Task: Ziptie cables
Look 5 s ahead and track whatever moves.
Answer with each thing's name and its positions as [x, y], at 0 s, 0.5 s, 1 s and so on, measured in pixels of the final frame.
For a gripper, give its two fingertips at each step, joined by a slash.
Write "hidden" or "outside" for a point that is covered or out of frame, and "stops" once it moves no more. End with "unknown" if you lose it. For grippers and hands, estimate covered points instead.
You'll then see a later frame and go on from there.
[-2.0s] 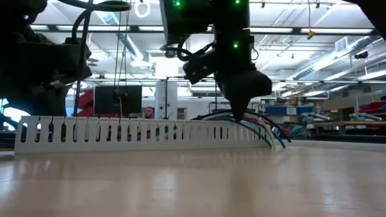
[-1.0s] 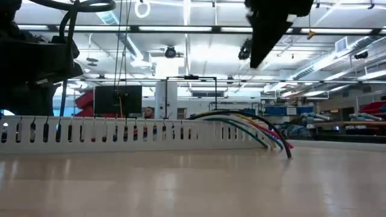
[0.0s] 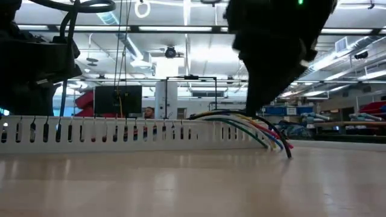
bundle of multicolored cables: [152, 130] [152, 130] [152, 128] [153, 119] [153, 118] [157, 118] [156, 118] [154, 131] [157, 133] stops
black zip tie: [192, 119] [192, 119] [194, 118] [193, 108] [194, 110] [201, 109] [200, 108] [200, 122] stops
black zip tie: [66, 75] [66, 75] [62, 75] [52, 75] [44, 76] [43, 77] [43, 77] [49, 75] [46, 75] [45, 75] [42, 77]
left gripper: [49, 133]/[45, 133] [49, 133]/[45, 133] [46, 133]/[41, 133] [39, 133]/[34, 133] [35, 133]/[29, 133] [37, 133]/[31, 133] [34, 133]/[28, 133] stops
right gripper: [247, 116]/[251, 119] [249, 153]/[257, 146] [261, 142]/[265, 140] [256, 114]/[260, 113] [257, 113]/[261, 111] [265, 108]/[269, 107] [266, 110]/[270, 108] [273, 134]/[278, 133] [276, 140]/[281, 139] [277, 142]/[282, 140] [261, 128]/[256, 122]

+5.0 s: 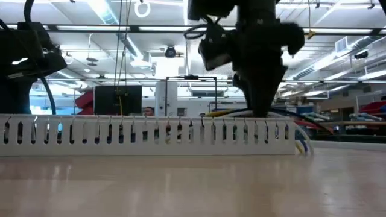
black zip tie: [202, 122] [202, 123] [202, 125] [203, 117] stops
black zip tie: [42, 77] [41, 77] [39, 77] [40, 77] [40, 77] [42, 75] [45, 75] [45, 74] [45, 74] [50, 74] [62, 74]
left gripper: [31, 133]/[25, 133] [30, 133]/[25, 133] [30, 133]/[24, 133] [30, 133]/[24, 133] [37, 130]/[25, 130] [50, 116]/[22, 116] [44, 79]/[11, 85] outside [38, 52]/[14, 11] [85, 60]/[76, 55] [132, 61]/[127, 66]
right gripper: [261, 128]/[256, 122] [243, 127]/[242, 123] [225, 126]/[229, 124] [217, 125]/[222, 125] [210, 106]/[215, 107] [223, 101]/[227, 101] [227, 86]/[231, 87] [224, 47]/[235, 50] [166, 39]/[213, 51] [181, 53]/[191, 52] [209, 68]/[207, 65]

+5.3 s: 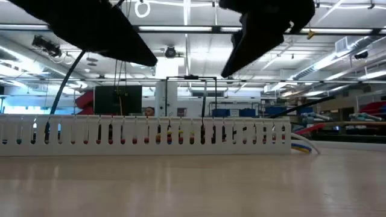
black zip tie: [203, 115] [203, 115] [203, 115] [203, 115] [203, 114] [204, 104] [207, 96] [208, 95] stops
black zip tie: [69, 74] [74, 92] [71, 101] [70, 105] [71, 102] [71, 102] [70, 98] [70, 96] [70, 96] stops
left gripper: [157, 60]/[153, 66] [169, 96]/[165, 105] [185, 112]/[180, 117] [195, 122]/[190, 124] [195, 122]/[191, 124] [197, 121]/[192, 123] stops
right gripper: [224, 77]/[222, 74] [215, 104]/[209, 93] [213, 108]/[208, 97] [209, 110]/[203, 98] [203, 109]/[198, 97] [201, 106]/[199, 98] [205, 108]/[202, 103] stops

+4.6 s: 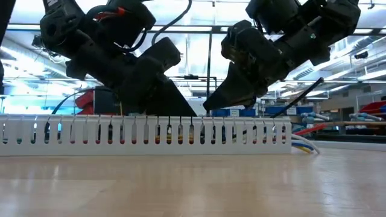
white slotted cable duct: [136, 136] [136, 132] [137, 132] [139, 135] [143, 132] [145, 130] [143, 131] [141, 132] [139, 133] stops
bundle of multicolored cables: [159, 138] [158, 136] [159, 137] [160, 138] [162, 136] [165, 132] [164, 133] stops
left gripper: [200, 122]/[195, 125] [198, 119]/[193, 122] [199, 119]/[193, 122] [200, 120]/[195, 123] [206, 116]/[200, 119] [207, 115]/[202, 118] [206, 115]/[201, 118] stops

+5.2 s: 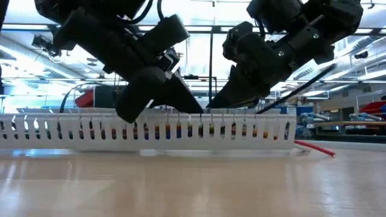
white slotted cable duct: [139, 130] [140, 130] [142, 129] [143, 125] [144, 120] [168, 114] [186, 107] [188, 99] [182, 98] [171, 102] [160, 105]
bundle of multicolored cables: [162, 133] [163, 132] [164, 131] [165, 127] [166, 123] [184, 115] [197, 106] [199, 96] [194, 94] [186, 99] [178, 103]
black zip tie: [210, 92] [211, 91] [213, 90] [214, 89] [216, 88] [219, 84] [221, 87] [223, 82] [221, 80] [214, 85] [208, 90]
black zip tie: [72, 90] [72, 87] [72, 84] [73, 74] [74, 64] [90, 67] [98, 72] [93, 67] [80, 64] [62, 66] [44, 68]
left gripper: [204, 113]/[200, 116] [205, 113]/[201, 116] [207, 113]/[202, 115] [208, 110]/[203, 112] [209, 107]/[204, 110] [214, 98]/[208, 101] [212, 89]/[206, 94] [212, 80]/[206, 85] [212, 77]/[204, 82] [208, 81]/[199, 85] [205, 84]/[195, 88]
right gripper: [208, 112]/[206, 107] [209, 111]/[207, 106] [211, 110]/[208, 105] [212, 110]/[210, 105] [214, 110]/[212, 105] [224, 104]/[222, 99] [229, 93]/[227, 88] [230, 79]/[228, 74] [231, 76]/[228, 71] [229, 82]/[227, 77] [228, 89]/[226, 83]

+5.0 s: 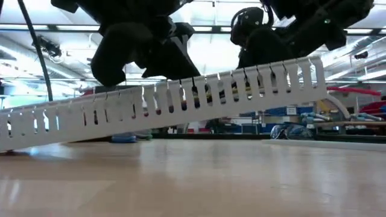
white slotted cable duct: [160, 105] [157, 107] [154, 125] [157, 129] [161, 133] [163, 136] stops
bundle of multicolored cables: [178, 103] [176, 104] [171, 127] [174, 132] [177, 138] [179, 141] stops
black zip tie: [208, 90] [207, 92] [202, 115] [207, 116] [213, 117] [216, 118] stops
black zip tie: [44, 68] [39, 68] [48, 81] [61, 79] [75, 77] [83, 75] [76, 77] [67, 79] [73, 78] [79, 76] [82, 75]
left gripper: [205, 84]/[195, 88] [203, 84]/[192, 89] [189, 107]/[175, 111] [202, 103]/[192, 107] [215, 99]/[209, 104] [216, 75]/[211, 80] [173, 52]/[169, 56] [119, 70]/[113, 73] [100, 80]/[91, 84] [82, 90]/[69, 95] [71, 96]/[56, 102]
right gripper: [228, 89]/[226, 83] [224, 88]/[222, 81] [209, 95]/[203, 86] [227, 86]/[222, 76] [245, 77]/[241, 66] [254, 71]/[251, 58] [232, 69]/[228, 56] [184, 72]/[177, 58] [146, 78]/[137, 66] [109, 84]/[97, 73] [86, 87]/[72, 77]

